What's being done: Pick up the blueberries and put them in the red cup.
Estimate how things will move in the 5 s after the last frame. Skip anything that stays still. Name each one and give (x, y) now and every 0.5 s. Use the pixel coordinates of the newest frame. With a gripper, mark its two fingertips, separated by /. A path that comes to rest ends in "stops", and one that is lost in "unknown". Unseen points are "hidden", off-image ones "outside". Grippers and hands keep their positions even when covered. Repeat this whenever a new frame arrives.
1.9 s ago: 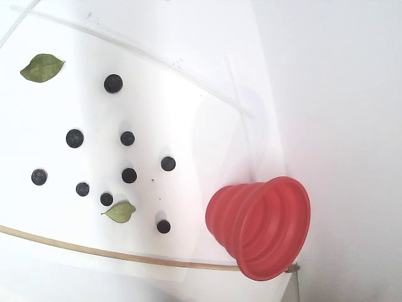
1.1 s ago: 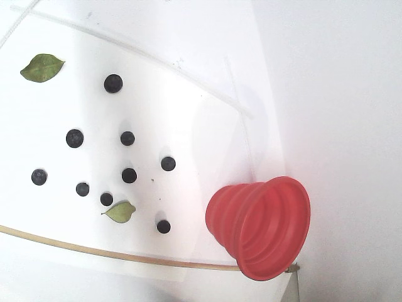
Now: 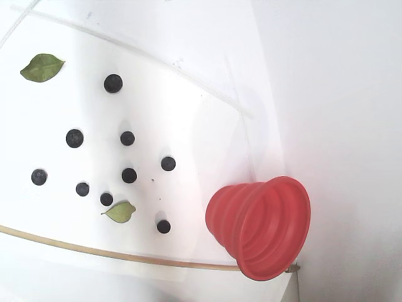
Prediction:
black gripper with pink tips: outside outside outside outside (300, 286)/(308, 284) (268, 266)/(276, 262) (236, 246)/(247, 243) (227, 230)/(247, 229) (211, 222)/(242, 219) (191, 214)/(224, 210) (176, 206)/(209, 204)

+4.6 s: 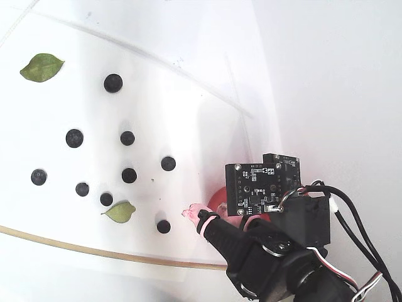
black gripper with pink tips: (187, 212)/(220, 208) (173, 204)/(206, 203) (168, 199)/(200, 197) (166, 189)/(197, 188) (161, 181)/(191, 181) (156, 175)/(186, 175) (152, 171)/(182, 171) (150, 164)/(179, 165) (149, 161)/(177, 162) (151, 161)/(175, 161) (151, 162)/(174, 163)

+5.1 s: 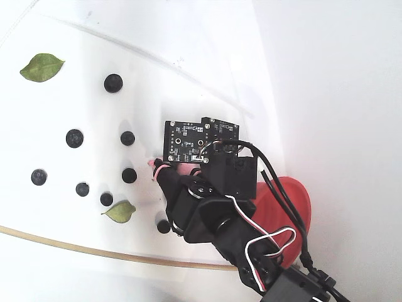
dark blueberry: hidden hidden (200, 165) (227, 171) (257, 195) (277, 221) (286, 235) hidden hidden hidden hidden
black gripper with pink tips: (151, 163)/(173, 163) (163, 162)/(185, 162) (182, 163)/(206, 164) (207, 169)/(234, 170) (235, 192)/(262, 193) (257, 218)/(282, 218) (268, 234)/(291, 234) (265, 244)/(288, 244) (263, 245)/(287, 245) (259, 231)/(286, 230) (241, 218)/(271, 214)

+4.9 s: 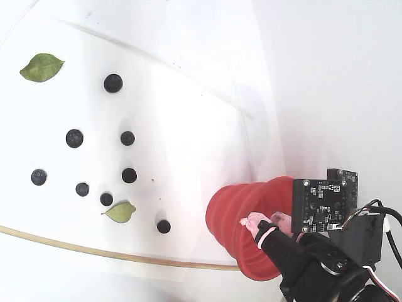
black gripper with pink tips: (244, 221)/(274, 218) (226, 206)/(259, 201) (189, 196)/(225, 192) (167, 198)/(203, 193) (145, 197)/(181, 192) (129, 199)/(164, 194) (126, 195)/(158, 190) (120, 190)/(151, 186) (115, 185)/(144, 181) (113, 181)/(141, 178) (110, 180)/(139, 176)

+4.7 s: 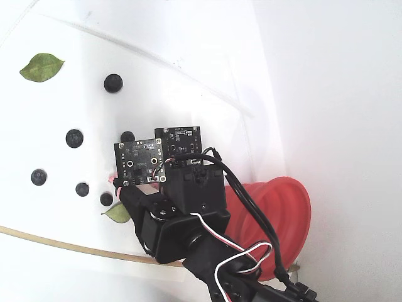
dark blueberry: hidden hidden hidden hidden hidden hidden hidden hidden (210, 187) (233, 201) (257, 214)
black gripper with pink tips: (112, 179)/(141, 176) (108, 180)/(137, 177) (111, 178)/(135, 176) (113, 178)/(135, 177) (123, 172)/(147, 171) (138, 171)/(163, 170) (154, 175)/(180, 173) (170, 178)/(197, 177) (189, 188)/(218, 186) (213, 201)/(242, 199) (237, 213)/(265, 211)

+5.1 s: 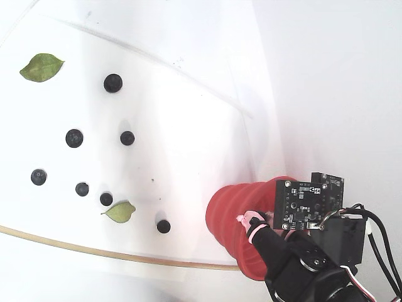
dark blueberry: (260, 219) (265, 230) (247, 233) hidden hidden hidden hidden hidden hidden hidden hidden
black gripper with pink tips: (241, 218)/(268, 216) (252, 231)/(278, 230) (260, 243)/(286, 244) (261, 250)/(287, 251) (242, 263)/(269, 260) (216, 262)/(246, 258) (190, 257)/(221, 253) (170, 246)/(201, 242) (160, 243)/(189, 238) (150, 237)/(177, 232) (145, 231)/(172, 227)

